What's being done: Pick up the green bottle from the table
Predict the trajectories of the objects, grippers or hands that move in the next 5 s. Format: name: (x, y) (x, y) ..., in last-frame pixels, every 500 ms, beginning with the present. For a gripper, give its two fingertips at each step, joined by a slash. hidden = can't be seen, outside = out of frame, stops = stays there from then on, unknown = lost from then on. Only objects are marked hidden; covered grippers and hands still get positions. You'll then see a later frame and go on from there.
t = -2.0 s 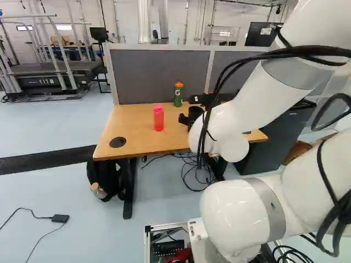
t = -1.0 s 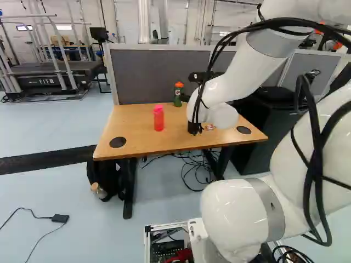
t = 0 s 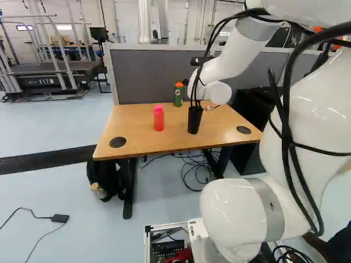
robot's right gripper: (186, 79)/(207, 80) (182, 81)/(203, 81) (178, 83)/(198, 84) (175, 86)/(193, 86) (173, 86)/(190, 86) (171, 86)/(187, 86) (170, 89)/(186, 88) (170, 91)/(186, 91) (170, 91)/(186, 91) (170, 91)/(185, 91) (173, 91)/(181, 91)

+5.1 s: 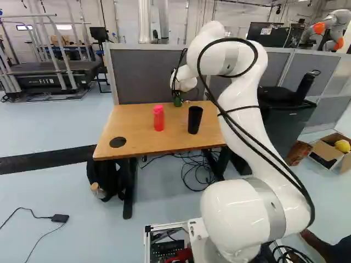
green bottle with orange cap: (178, 95) (178, 92) (176, 89) (175, 87) (176, 81) (178, 76) (179, 75) (179, 75) (179, 75) (180, 76) (181, 80)
robot's right gripper: (173, 91)/(181, 91) (173, 88)/(181, 88) (172, 85)/(179, 85) (170, 82)/(178, 82) (171, 75)/(180, 75) (173, 70)/(182, 70) (173, 70)/(182, 70) (173, 70)/(182, 70) (173, 70)/(183, 70) (174, 71)/(184, 71) (174, 74)/(185, 74)

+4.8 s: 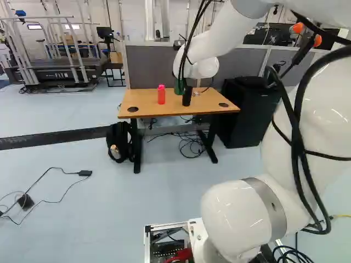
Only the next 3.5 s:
green bottle with orange cap: (180, 77) (182, 84) (185, 92) (188, 106) (191, 120) (193, 126) (194, 129) (194, 129)
robot's right gripper: (174, 73)/(184, 73) (176, 78)/(186, 78) (178, 88)/(189, 88) (182, 101)/(192, 101) (184, 110)/(195, 110) (185, 116)/(197, 116) stops

